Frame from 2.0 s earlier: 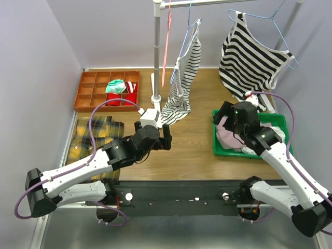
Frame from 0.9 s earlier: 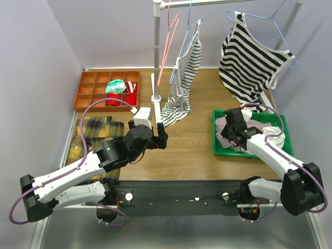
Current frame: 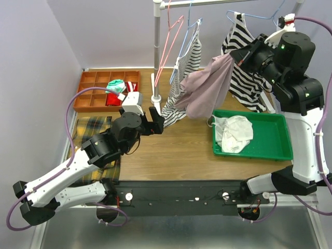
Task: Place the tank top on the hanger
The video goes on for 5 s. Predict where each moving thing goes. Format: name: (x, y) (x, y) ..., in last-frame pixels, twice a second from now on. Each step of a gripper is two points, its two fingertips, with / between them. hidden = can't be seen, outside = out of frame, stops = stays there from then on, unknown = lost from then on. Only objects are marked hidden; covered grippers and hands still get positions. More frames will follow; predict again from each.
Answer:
pink tank top: (208, 87) (191, 116) (175, 144) (171, 152) (172, 152) (172, 153) (171, 150) (160, 104) (166, 131) (167, 138) (167, 142)
robot's left gripper: (145, 118)/(163, 118) (139, 116)/(158, 116) (135, 126)/(153, 125) (132, 144)/(147, 140) (128, 161)/(136, 155) (134, 160)/(139, 157) (139, 135)/(139, 135) (130, 64)/(130, 64) (144, 108)/(144, 108) (153, 137)/(153, 137) (156, 135)/(156, 135)
robot's right gripper: (231, 52)/(231, 52) (183, 84)/(183, 84) (203, 131)/(206, 132) (186, 139)/(194, 139) (157, 148)/(163, 146) (163, 145)/(164, 145) (178, 130)/(178, 130) (202, 78)/(202, 78) (187, 128)/(187, 128) (188, 155)/(195, 155) (184, 162)/(193, 162)

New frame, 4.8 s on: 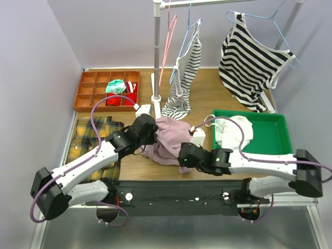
robot's left gripper: (156, 135)/(156, 135) (156, 135)/(156, 135) (157, 134)/(157, 134) (158, 134)/(158, 134) (146, 127)/(146, 127) (137, 109)/(137, 109) (146, 134)/(146, 134) (146, 131)/(148, 131) (133, 106)/(142, 106) (155, 52)/(163, 54) (163, 49)/(169, 52)
robot's right gripper: (179, 158)/(187, 157) (184, 163)/(194, 162) (179, 164)/(189, 163) (187, 167)/(189, 167) (191, 148)/(191, 148) (179, 130)/(179, 130) (188, 144)/(190, 144) (186, 138)/(193, 140) (191, 135)/(200, 136) (190, 133)/(199, 134) (189, 132)/(198, 133)

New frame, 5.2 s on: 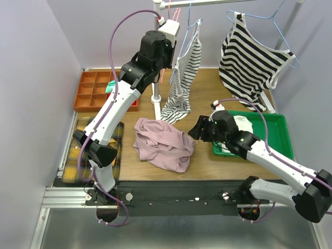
pink wire hanger: (169, 42) (167, 46) (166, 41) (164, 43) (159, 50) (161, 35) (159, 54) (140, 99) (137, 130) (146, 136) (154, 143)
robot's left gripper: (165, 52)/(170, 54) (164, 53)/(169, 55) (163, 50)/(163, 50) (160, 52)/(160, 52) (153, 59)/(153, 59) (155, 47)/(155, 47) (152, 63)/(152, 63) (132, 101)/(132, 101) (132, 135)/(132, 135) (145, 146)/(145, 146) (144, 148)/(144, 148)
robot's right gripper: (189, 132)/(198, 133) (189, 132)/(198, 133) (189, 132)/(198, 133) (189, 132)/(198, 133) (190, 134)/(199, 134) (189, 133)/(199, 134) (190, 133)/(199, 133) (190, 133)/(199, 133) (184, 146)/(192, 145) (194, 147)/(194, 147) (197, 136)/(197, 136)

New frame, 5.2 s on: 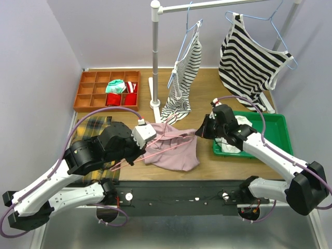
pink tank top: (170, 147) (171, 146) (173, 143) (176, 142) (179, 142) (183, 143) (185, 143) (185, 143) (183, 143) stops
pink wire hanger: (158, 146) (161, 143) (169, 142) (175, 139) (177, 136) (182, 134) (187, 131) (191, 131) (193, 134) (194, 138) (193, 137)
robot's left gripper: (146, 151)/(146, 151) (150, 147)/(150, 147) (164, 145)/(164, 145) (166, 143)/(166, 143) (168, 144)/(168, 144) (177, 141)/(177, 141) (182, 135)/(182, 135) (186, 136)/(186, 136) (187, 133)/(189, 135) (168, 122)/(175, 124) (159, 131)/(164, 132)
robot's right gripper: (196, 133)/(196, 133) (195, 130)/(195, 130) (190, 127)/(190, 127) (199, 122)/(199, 122) (213, 124)/(221, 125) (201, 115)/(209, 114) (193, 118)/(201, 115) (190, 115)/(198, 113) (198, 114)/(198, 114) (200, 115)/(200, 115) (201, 115)/(201, 115)

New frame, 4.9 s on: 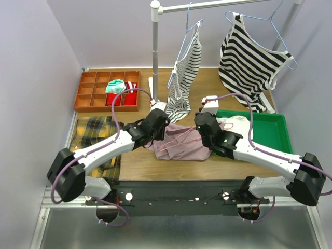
pink tank top: (182, 143) (179, 143) (180, 143) (181, 143) (181, 143) (179, 142) (176, 140) (176, 139) (177, 138) (178, 137) (180, 136)
pink wire hanger: (193, 137) (193, 137) (193, 135) (192, 133) (190, 132) (188, 128) (186, 122) (185, 121) stops
robot's left gripper: (158, 131)/(163, 132) (161, 130)/(166, 131) (164, 134)/(164, 134) (160, 136)/(160, 136) (157, 140)/(157, 140) (162, 130)/(162, 130) (174, 114)/(174, 114) (162, 114)/(170, 116) (159, 125)/(166, 131) (168, 128)/(175, 135) (168, 125)/(175, 130)
robot's right gripper: (201, 115)/(201, 115) (202, 115)/(202, 115) (204, 114)/(204, 114) (207, 113)/(207, 113) (208, 112)/(208, 112) (207, 110)/(207, 110) (197, 102)/(197, 102) stops

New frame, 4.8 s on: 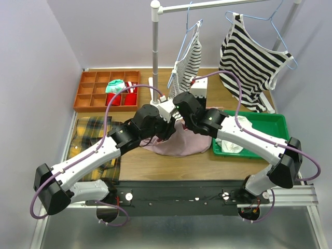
pink tank top: (179, 136) (180, 136) (180, 136) (181, 136) (183, 137) (182, 138) (182, 137) (180, 136) (179, 135) (176, 131) (168, 126)
pink wire hanger: (187, 119) (187, 119) (187, 119) (186, 120) (184, 121) (182, 123) (179, 124) (174, 124) (169, 123) (163, 118) (155, 108)
thin-striped tank top: (183, 80) (183, 80) (183, 80) (183, 80) (183, 80) (183, 80) (183, 80) (185, 80) (188, 79) (198, 78) (206, 77)
blue wire hanger: (185, 46) (185, 46) (185, 46) (185, 46) (185, 46) (185, 46) (185, 46) (192, 46) (201, 46) (210, 45) (215, 44)
robot's left gripper: (171, 125)/(176, 130) (172, 121)/(178, 126) (176, 122)/(182, 128) (178, 126)/(179, 126) (175, 129)/(175, 129) (173, 131)/(173, 131) (171, 134)/(171, 134) (161, 137)/(161, 137) (157, 139)/(157, 139) (151, 133)/(151, 133) (140, 128)/(140, 128)
robot's right gripper: (197, 100)/(197, 100) (197, 100)/(197, 100) (196, 100)/(196, 100) (196, 100)/(196, 100) (192, 102)/(192, 102) (179, 103)/(195, 101) (180, 92)/(199, 90) (170, 54)/(189, 56) (198, 49)/(203, 50) (209, 48)/(209, 48) (214, 49)/(214, 49)

